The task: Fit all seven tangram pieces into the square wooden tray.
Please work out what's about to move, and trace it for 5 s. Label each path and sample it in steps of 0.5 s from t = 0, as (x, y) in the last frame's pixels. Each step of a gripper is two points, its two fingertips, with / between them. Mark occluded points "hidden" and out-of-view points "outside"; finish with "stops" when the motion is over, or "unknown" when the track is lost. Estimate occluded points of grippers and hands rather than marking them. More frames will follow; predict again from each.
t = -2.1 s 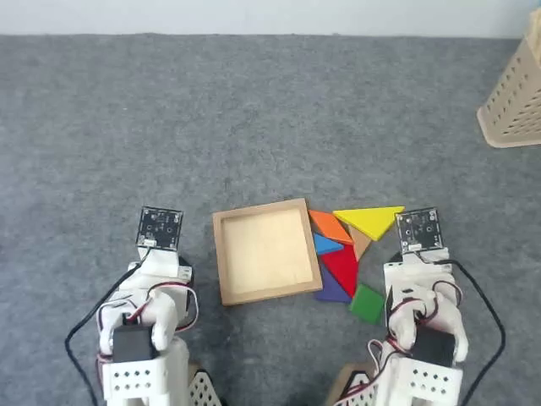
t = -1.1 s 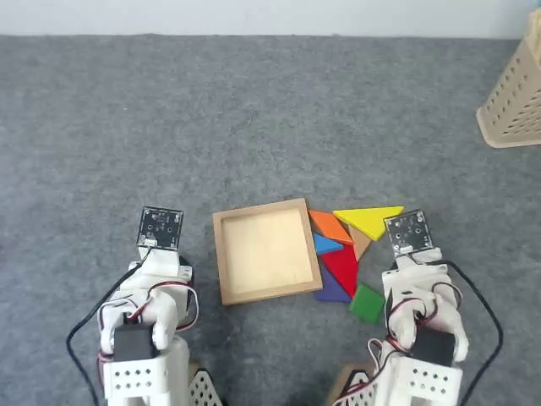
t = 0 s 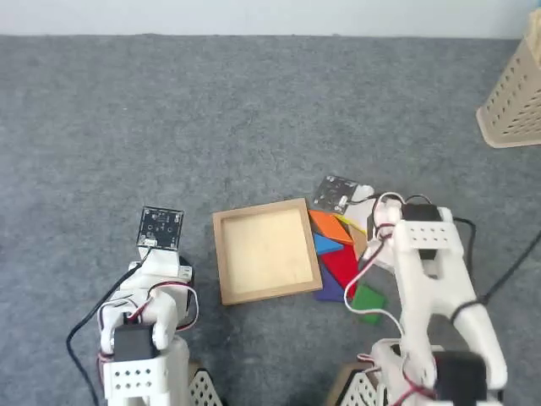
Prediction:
large yellow triangle: (370, 220) (370, 220) hidden (374, 209) (377, 210) (384, 216) (397, 227) (404, 233) hidden hidden hidden
small tan triangle: (359, 242) (357, 239) (354, 235) (351, 228) stops
right gripper: (374, 246)/(380, 240) (369, 239)/(373, 232) (366, 234)/(370, 228) (376, 212)/(382, 205) (383, 212)/(389, 195) (382, 221)/(393, 199) (381, 224)/(398, 206) (382, 230)/(402, 213) (386, 239)/(405, 217) (391, 249)/(408, 222) (395, 241)/(412, 215)

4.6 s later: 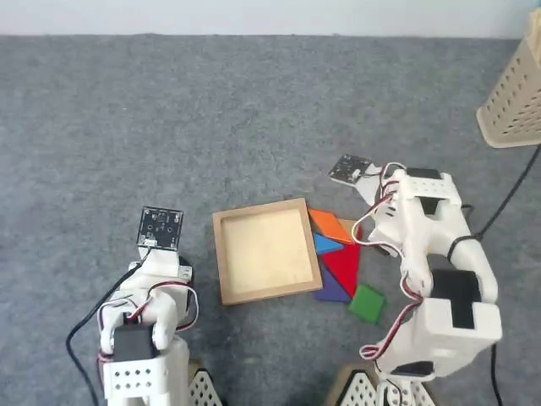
large yellow triangle: hidden (409, 227) (359, 213) (288, 200) (267, 218) (266, 222) (265, 226) (263, 233) (262, 226) stops
right gripper: (391, 250)/(409, 223) (396, 239)/(412, 213) (350, 225)/(364, 199) (283, 217)/(294, 191) (270, 239)/(275, 210) (270, 241)/(275, 212) (269, 245)/(275, 214) (267, 253)/(274, 219) (274, 240)/(284, 214) (296, 239)/(306, 222) (328, 246)/(336, 239)

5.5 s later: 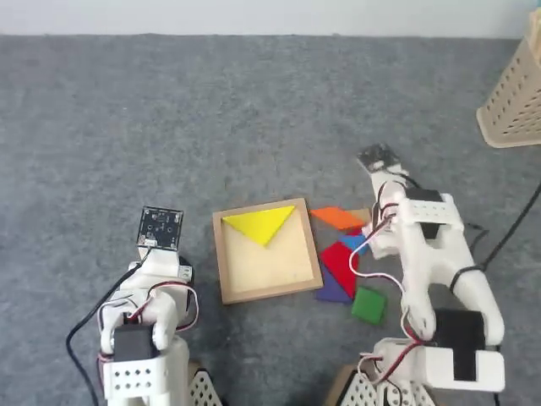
large red triangle: (342, 262) (342, 262) (343, 263) (355, 261) (358, 260) (361, 258) (365, 255) (367, 251) (369, 244) (373, 242) (354, 233)
small blue triangle: (355, 244) (365, 248) hidden (384, 258) hidden hidden hidden hidden hidden (385, 266) hidden
small tan triangle: (361, 216) (358, 216) hidden hidden hidden hidden hidden hidden hidden (349, 211) hidden
right gripper: (370, 242)/(379, 238) (359, 234)/(368, 231) (330, 247)/(338, 243) (348, 245)/(356, 241) (339, 243)/(358, 235) (339, 247)/(367, 237) (344, 253)/(378, 241) (347, 249)/(383, 240) (353, 244)/(385, 237) (357, 240)/(389, 235) (340, 236)/(372, 228)

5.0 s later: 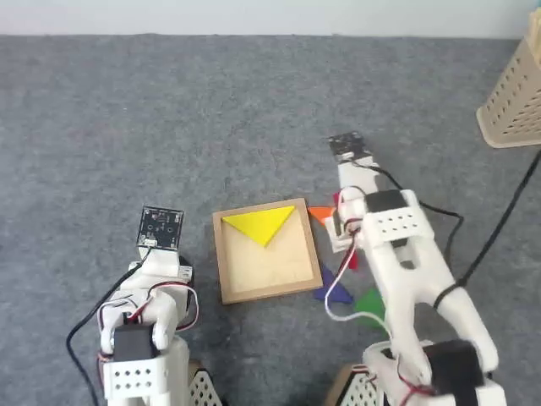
square wooden tray: (267, 251) (267, 251) (267, 251) (267, 251) (267, 251) (267, 251) (267, 250) (267, 251) (267, 251) (263, 249) (248, 242)
large yellow triangle: (261, 223) (261, 223) (261, 223) (261, 223) (261, 223) (261, 223) (261, 223) (262, 223) (262, 223) (257, 221) (237, 215)
large red triangle: (354, 233) (274, 236) (253, 249) (251, 250) (239, 254) (239, 254) (239, 252) (239, 253) (239, 253) (236, 251) (221, 248)
right gripper: (340, 236)/(372, 228) (260, 244)/(288, 229) (240, 256)/(269, 241) (249, 244)/(276, 231) (243, 259)/(268, 245) (254, 244)/(277, 232) (260, 228)/(285, 217) (288, 234)/(312, 223) (307, 243)/(330, 230) (294, 257)/(317, 243) (284, 241)/(304, 230)

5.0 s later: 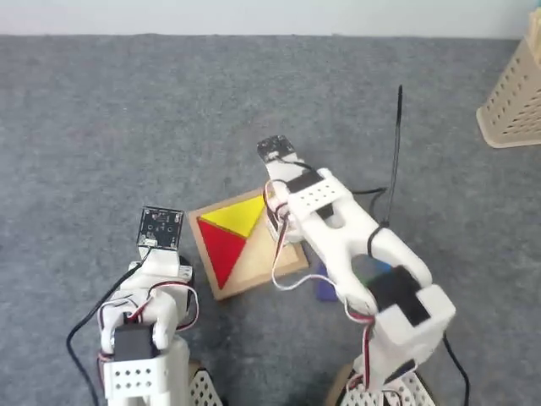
square wooden tray: (248, 242) (250, 238) (273, 250) (282, 253) stops
large yellow triangle: (237, 215) (240, 211) (266, 222) (276, 226) stops
large red triangle: (221, 248) (224, 244) (247, 253) (255, 257) stops
purple triangle: (330, 288) (330, 288) (342, 297) (346, 299) (347, 300) (345, 303) (346, 304) (348, 305) (351, 307) (370, 272) (386, 230)
green square: (373, 307) (373, 307) (373, 307) (373, 307) (374, 308) hidden hidden (374, 309) hidden (392, 299) (403, 295)
right gripper: (284, 241)/(304, 230) (291, 234)/(304, 228) (314, 248)/(327, 242) (326, 250)/(342, 242) (340, 268)/(358, 257) (332, 289)/(351, 275) (334, 292)/(352, 277) (339, 296)/(357, 282) (339, 312)/(357, 296) (360, 268)/(379, 255) (373, 220)/(395, 213)

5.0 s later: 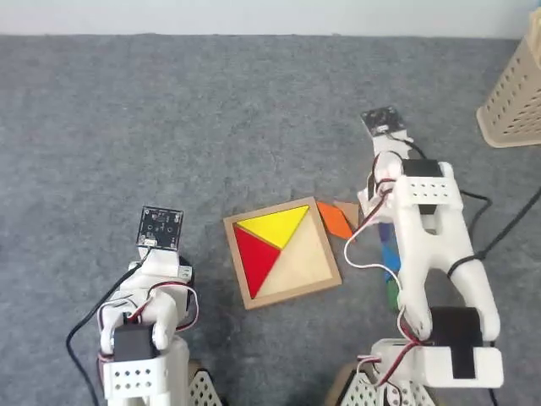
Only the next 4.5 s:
orange parallelogram: (336, 222) (336, 222) (336, 222) (336, 222) (336, 222) (338, 223) (348, 221) (358, 218) stops
purple triangle: (386, 230) (383, 232) (387, 232) (387, 232) hidden hidden (397, 237) hidden hidden hidden
right gripper: (373, 220)/(395, 213) (370, 225)/(392, 220) (375, 227)/(399, 226) (375, 227)/(399, 227) (344, 226)/(366, 219) (327, 222)/(349, 213) (339, 218)/(362, 210) (348, 218)/(372, 212) (346, 220)/(371, 214) (345, 223)/(370, 216)

